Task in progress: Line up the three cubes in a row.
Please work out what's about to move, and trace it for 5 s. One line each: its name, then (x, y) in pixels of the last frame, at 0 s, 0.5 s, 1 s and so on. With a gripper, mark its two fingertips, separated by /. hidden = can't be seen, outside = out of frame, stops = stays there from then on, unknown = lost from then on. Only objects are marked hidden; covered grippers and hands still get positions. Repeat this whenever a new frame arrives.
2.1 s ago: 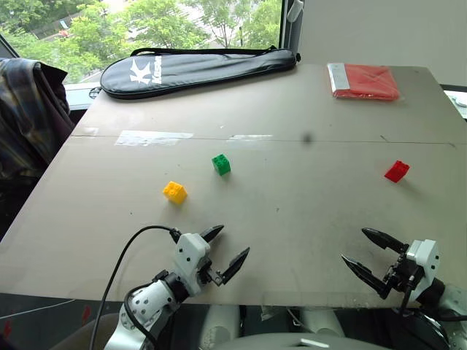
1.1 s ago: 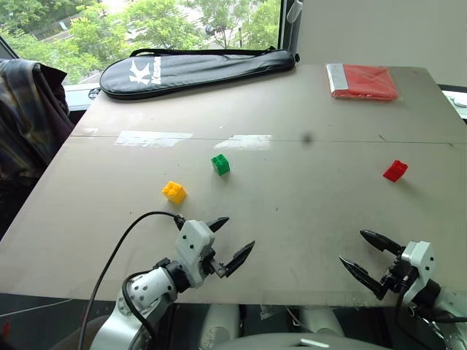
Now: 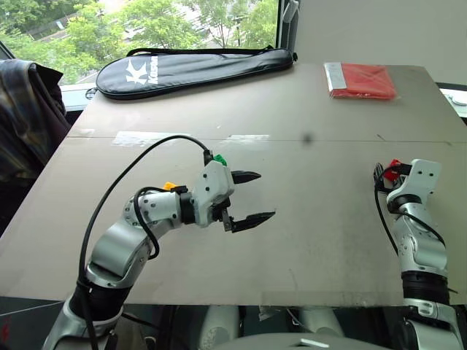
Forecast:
red cube: (396, 171) (390, 166) (349, 206) (330, 209) (334, 209) (335, 208) stops
green cube: (220, 165) (215, 166) (215, 166) (215, 166) (215, 166) (215, 166) (217, 165) (220, 165) hidden hidden (282, 196)
yellow cube: (174, 192) (169, 194) (169, 194) (169, 194) (169, 194) (169, 194) (171, 193) (174, 192) (174, 192) (176, 192) (184, 191)
left gripper: (261, 176)/(275, 212) (261, 182)/(275, 219) (255, 201)/(267, 238) (259, 206)/(268, 245) (252, 210)/(262, 247) (248, 209)/(262, 244) (225, 189)/(250, 208) (207, 169)/(240, 171) (211, 165)/(238, 165) (225, 170)/(244, 174) (277, 192)/(291, 206)
right gripper: (406, 164)/(378, 163) (398, 165)/(382, 165) (356, 201)/(337, 208) (331, 199)/(321, 216) (330, 197)/(328, 219) (330, 190)/(332, 222) (353, 176)/(348, 210) (371, 166)/(360, 201) (370, 165)/(359, 199) (369, 166)/(358, 200) (373, 167)/(360, 200)

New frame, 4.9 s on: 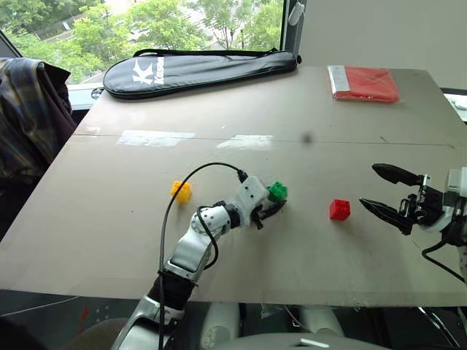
green cube: (277, 192) (301, 211) (302, 213) (304, 212) (305, 209) (301, 203) stops
yellow cube: (181, 192) (195, 190) stops
left gripper: (271, 190)/(286, 201) (301, 203)/(309, 227) (296, 197)/(304, 227) (299, 199)/(306, 223) (301, 204)/(310, 218) (300, 198)/(304, 212) (301, 195)/(302, 214) (300, 190)/(300, 222) (300, 192)/(300, 224) (293, 193)/(296, 226) (253, 177)/(268, 207)
right gripper: (371, 166)/(359, 199) (381, 171)/(366, 203) (380, 168)/(364, 199) (381, 168)/(363, 200) (382, 171)/(363, 202) (381, 178)/(363, 209) (380, 194)/(367, 228) (382, 196)/(370, 229) (382, 197)/(370, 231) (379, 195)/(367, 228) (374, 188)/(364, 222)

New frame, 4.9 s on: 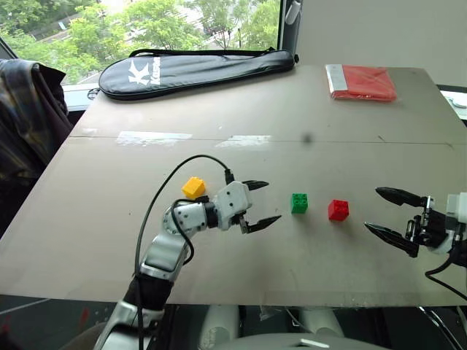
yellow cube: (195, 187) (195, 187) (195, 187) (194, 188) (196, 188) (205, 189) (229, 189) (254, 189) (261, 198) (254, 198) (254, 198)
left gripper: (269, 184)/(282, 216) (186, 152)/(215, 170) (184, 171)/(210, 190) (189, 180)/(218, 190) (192, 180)/(218, 189) (201, 181)/(218, 185) (230, 179)/(241, 187) (260, 177)/(265, 189) (271, 182)/(274, 199) (262, 176)/(266, 206) (239, 182)/(242, 213)
right gripper: (375, 190)/(364, 223) (370, 181)/(361, 215) (368, 180)/(359, 215) (368, 182)/(357, 216) (368, 187)/(355, 221) (368, 184)/(356, 218) (368, 184)/(356, 219) stops

